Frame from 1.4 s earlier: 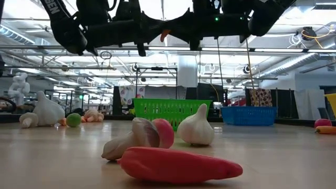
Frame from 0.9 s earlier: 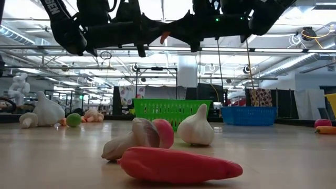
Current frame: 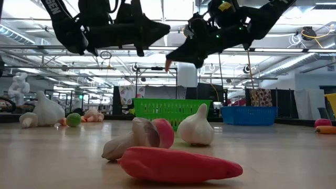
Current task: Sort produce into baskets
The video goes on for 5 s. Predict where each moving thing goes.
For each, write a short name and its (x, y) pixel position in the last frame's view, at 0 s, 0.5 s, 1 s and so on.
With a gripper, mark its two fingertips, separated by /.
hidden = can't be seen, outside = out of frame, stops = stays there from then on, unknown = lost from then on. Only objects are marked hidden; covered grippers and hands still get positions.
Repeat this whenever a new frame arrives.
small orange carrot: (169, 63) (168, 74) (167, 85) (166, 94) hidden hidden hidden hidden hidden hidden hidden
small orange carrot: (83, 120) (83, 120) (83, 120) (83, 120) (83, 120) (83, 120) (83, 120) (83, 120) (83, 117) (115, 80) (146, 44)
robot's left gripper: (170, 31)/(171, 27) (166, 50)/(166, 45) (117, 73)/(117, 69) (104, 82)/(105, 79) (92, 85)/(93, 84) (85, 108)/(78, 110) (84, 117)/(76, 117) (81, 122)/(74, 122) (83, 115)/(82, 116) (108, 78)/(108, 78) (148, 37)/(147, 36)
robot's right gripper: (167, 56)/(167, 57) (168, 65)/(168, 65) (155, 83)/(155, 83) (158, 85)/(160, 86) (162, 89)/(164, 91) (169, 95)/(170, 96) (173, 99)/(174, 99) (173, 99)/(174, 99) (173, 99)/(174, 99) (168, 94)/(169, 96) (150, 73)/(152, 76)

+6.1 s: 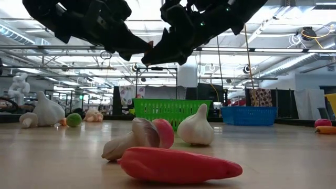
small orange carrot: (149, 53) (158, 70) (167, 86) (168, 95) hidden hidden hidden hidden hidden hidden hidden
small orange carrot: (328, 130) (328, 130) (328, 130) (328, 130) (328, 130) (328, 130) (328, 130) (328, 130) (318, 123) (199, 48) (181, 71)
robot's left gripper: (151, 49)/(151, 48) (142, 61)/(139, 57) (107, 79)/(103, 77) (109, 74)/(106, 71) (131, 46)/(128, 42) (130, 45)/(125, 41) (131, 42)/(127, 38) (134, 46)/(130, 43) (126, 62)/(123, 63) (118, 47)/(116, 46) (116, 43)/(110, 41)
robot's right gripper: (143, 61)/(143, 62) (155, 79)/(156, 79) (166, 99)/(167, 99) (167, 108)/(169, 109) (185, 95)/(188, 96) (272, 103)/(270, 104) (328, 121)/(320, 120) outside/(328, 136) (313, 125)/(313, 125) (193, 49)/(193, 50) (172, 75)/(172, 76)

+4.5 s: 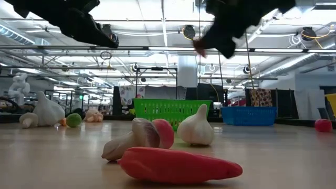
small orange carrot: (199, 48) (181, 71) (171, 85) hidden hidden hidden hidden hidden hidden hidden hidden
red chili pepper: (178, 165) (178, 165) (178, 165) (178, 165) (178, 165) (178, 165) (178, 165) (181, 166) (183, 166) (178, 138) (171, 103)
robot's left gripper: (118, 47)/(116, 46) (116, 43)/(110, 41) (116, 45)/(109, 42) (118, 38)/(112, 35) stops
robot's right gripper: (193, 49)/(193, 50) (172, 75)/(172, 76) (165, 83)/(167, 85) (173, 64)/(174, 70) (180, 8)/(175, 29) (204, 62)/(192, 83) (215, 137)/(198, 136) (200, 153)/(190, 145) outside/(199, 176) (222, 174)/(221, 173) (187, 26)/(187, 26)

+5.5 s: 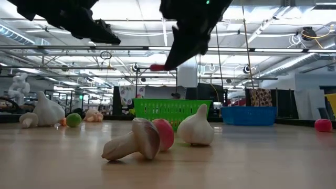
red chili pepper: hidden hidden hidden hidden hidden hidden hidden hidden hidden (41, 58) (145, 72)
robot's left gripper: (120, 43)/(113, 40) (118, 54)/(112, 52) (110, 65)/(105, 59) (69, 47)/(55, 29) outside outside outside outside outside (47, 57)/(39, 56) (153, 67)/(152, 67)
robot's right gripper: (167, 70)/(167, 70) (174, 83)/(174, 83) (173, 84)/(173, 84) (160, 76)/(160, 75) (155, 71)/(155, 71) (154, 70)/(154, 71) (153, 69)/(152, 69) (151, 67)/(150, 67) (151, 67)/(150, 67) (162, 76)/(161, 76) (185, 85)/(184, 85)

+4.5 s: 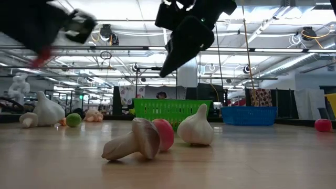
red chili pepper: (41, 58) (145, 72) (162, 97) hidden hidden hidden hidden hidden hidden hidden hidden
robot's left gripper: (47, 57)/(39, 56) (153, 67)/(152, 67) (170, 90)/(169, 91) (175, 81)/(174, 82) (145, 69)/(147, 69) (84, 97)/(87, 100) (71, 110)/(73, 114) (69, 117)/(70, 120) (70, 120)/(72, 122) (70, 121)/(71, 122) (70, 118)/(71, 118)
robot's right gripper: (162, 76)/(161, 76) (185, 85)/(184, 85) (197, 70)/(196, 69) (197, 71)/(196, 70) (197, 71)/(196, 69) (192, 68)/(191, 67) stops

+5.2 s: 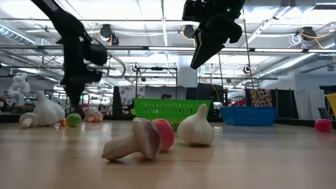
red chili pepper: (74, 109) (116, 70) (146, 65) (164, 75) (170, 76) hidden hidden hidden hidden hidden hidden
white garlic bulb: (48, 111) (48, 111) (48, 111) (48, 111) (48, 111) (48, 111) (48, 111) (46, 111) (39, 111) (37, 111) (35, 111)
small white mushroom: (29, 120) (29, 120) (29, 120) (29, 120) (29, 120) (29, 120) (29, 120) (27, 120) (19, 121) (16, 121) (13, 121)
robot's left gripper: (75, 108)/(75, 108) (112, 75)/(112, 75) (145, 69)/(145, 69) (162, 83)/(162, 83) (161, 92)/(161, 91) (156, 80)/(156, 77) (100, 88)/(94, 89) (73, 105)/(67, 107) (60, 109)/(53, 110) (68, 108)/(60, 110) (68, 117)/(59, 119)
robot's right gripper: (193, 68)/(191, 68) (191, 67)/(190, 67) (199, 79)/(198, 78) (211, 57)/(210, 57) (213, 48)/(212, 49) (211, 57)/(210, 58) stops

